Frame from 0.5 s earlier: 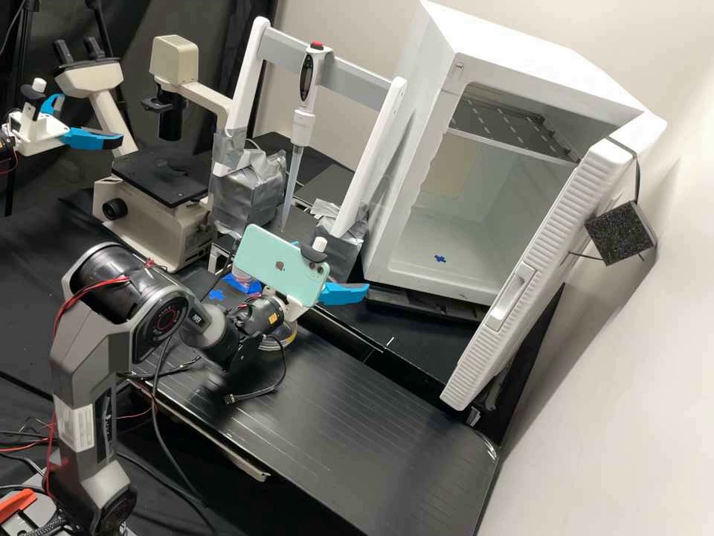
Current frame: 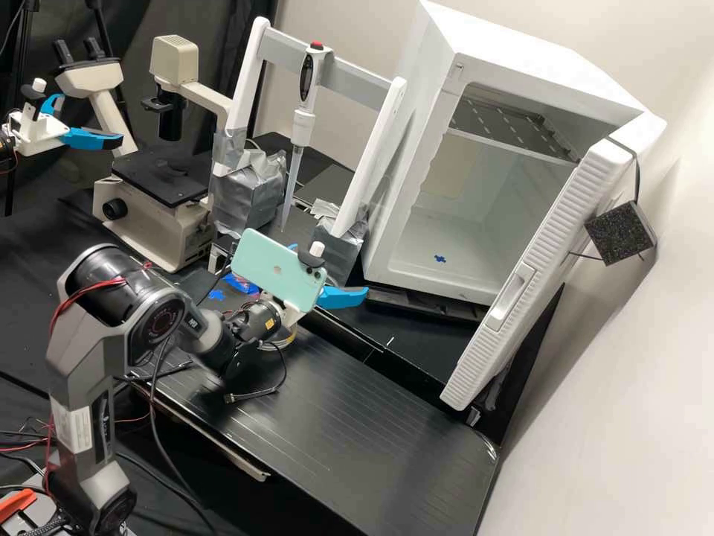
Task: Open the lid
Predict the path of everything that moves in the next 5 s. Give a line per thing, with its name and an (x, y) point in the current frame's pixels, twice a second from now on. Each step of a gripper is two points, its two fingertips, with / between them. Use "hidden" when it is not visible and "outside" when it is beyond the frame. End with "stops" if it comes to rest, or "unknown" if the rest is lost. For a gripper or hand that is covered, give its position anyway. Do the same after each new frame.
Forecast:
robot's right gripper: (365, 290)/(313, 256) (332, 307)/(275, 270) (314, 322)/(254, 293) (314, 332)/(253, 301) (319, 343)/(259, 309) (311, 337)/(269, 313) (301, 327)/(258, 306) (303, 325)/(260, 304) stops

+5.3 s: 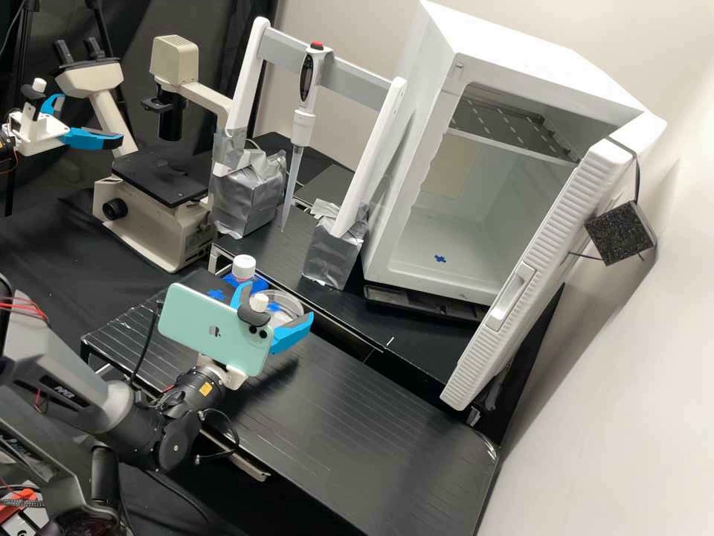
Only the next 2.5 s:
clear petri dish lid: (276, 310) (315, 335) (334, 356) (335, 368) (334, 372) (334, 374)
robot's right gripper: (309, 321)/(266, 297) (352, 351)/(314, 315) (364, 383)/(331, 342) (371, 397)/(326, 340) (371, 395)/(325, 339) (355, 325)/(298, 274)

